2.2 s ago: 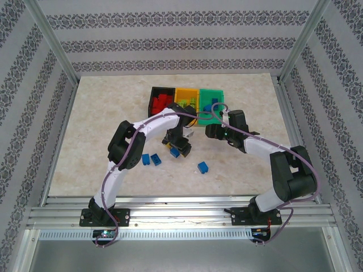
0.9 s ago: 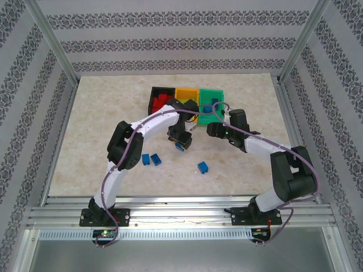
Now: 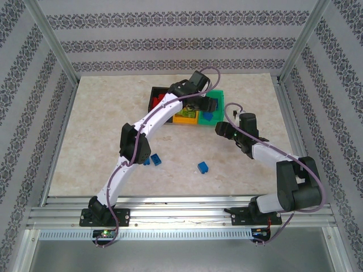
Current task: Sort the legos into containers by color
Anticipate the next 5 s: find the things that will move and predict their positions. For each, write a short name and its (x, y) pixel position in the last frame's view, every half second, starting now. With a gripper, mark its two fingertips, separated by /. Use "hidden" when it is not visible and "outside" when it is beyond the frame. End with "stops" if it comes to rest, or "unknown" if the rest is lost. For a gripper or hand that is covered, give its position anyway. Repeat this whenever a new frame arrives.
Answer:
blue lego brick: (202, 167) (202, 167) (202, 167) hidden hidden hidden hidden hidden hidden (212, 112) (212, 113)
robot's left gripper: (201, 106)/(211, 108) (202, 105)/(215, 107) (187, 145)/(198, 150) (198, 163)/(208, 172) (200, 164)/(205, 170) (201, 161)/(206, 167) (205, 125)/(212, 128) (216, 103)/(223, 105) (208, 99)/(219, 100) (201, 106)/(214, 107) (180, 127)/(194, 129)
robot's right gripper: (218, 125)/(229, 128) (219, 124)/(230, 127) (221, 123)/(231, 127) (222, 123)/(231, 128) stops

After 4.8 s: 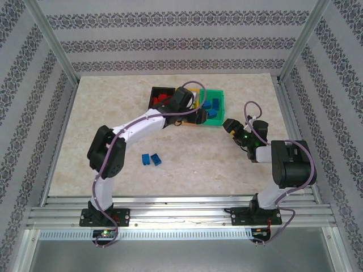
robot's left gripper: (190, 114)/(203, 116) (163, 143)/(178, 145) (152, 152)/(168, 155) (148, 150)/(163, 156) (151, 151)/(164, 160) (153, 153)/(164, 161) (149, 156)/(160, 164) (148, 157)/(158, 165) (151, 159)/(158, 164) (155, 154)/(160, 157) (172, 133)/(177, 135)
robot's right gripper: (224, 122)/(230, 130) (221, 121)/(228, 129) (217, 122)/(226, 131) (215, 122)/(226, 128) (214, 125)/(231, 127) (213, 127)/(231, 126) (212, 127)/(231, 126) (212, 127)/(231, 126) (212, 127)/(231, 126) (212, 127)/(231, 126) (216, 126)/(235, 127)

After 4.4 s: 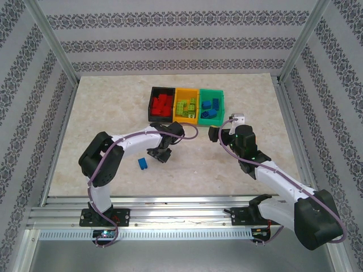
robot's left gripper: (154, 155)/(160, 158) (166, 141)/(171, 143) (193, 106)/(198, 107) (203, 92)/(215, 93) (184, 111)/(197, 113) (158, 137)/(173, 140) (138, 154)/(153, 155) (135, 167)/(147, 167) (139, 167)/(145, 167) (147, 160)/(153, 159) (168, 140)/(174, 140)
robot's right gripper: (212, 127)/(231, 126) (213, 126)/(232, 127) (224, 126)/(242, 131) (224, 125)/(241, 130) (223, 125)/(240, 130) (223, 125)/(239, 130) (221, 126)/(237, 130) (220, 127)/(236, 131) stops

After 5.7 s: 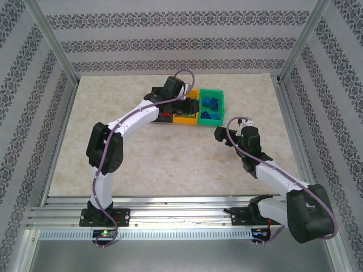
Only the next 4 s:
blue lego brick: hidden (208, 91) hidden (208, 108) stops
robot's left gripper: (192, 110)/(198, 109) (204, 97)/(209, 95) (204, 100)/(214, 97) (182, 107)/(194, 106) (122, 128)/(140, 123) (91, 140)/(112, 134) (93, 139)/(113, 134) (102, 133)/(121, 131) (104, 127)/(123, 125)
robot's right gripper: (219, 128)/(235, 131) (219, 128)/(235, 131) (219, 127)/(236, 131) (220, 127)/(237, 131) (234, 122)/(252, 128) (252, 126)/(273, 132) (241, 123)/(262, 125) (232, 128)/(251, 127) (234, 123)/(253, 123)

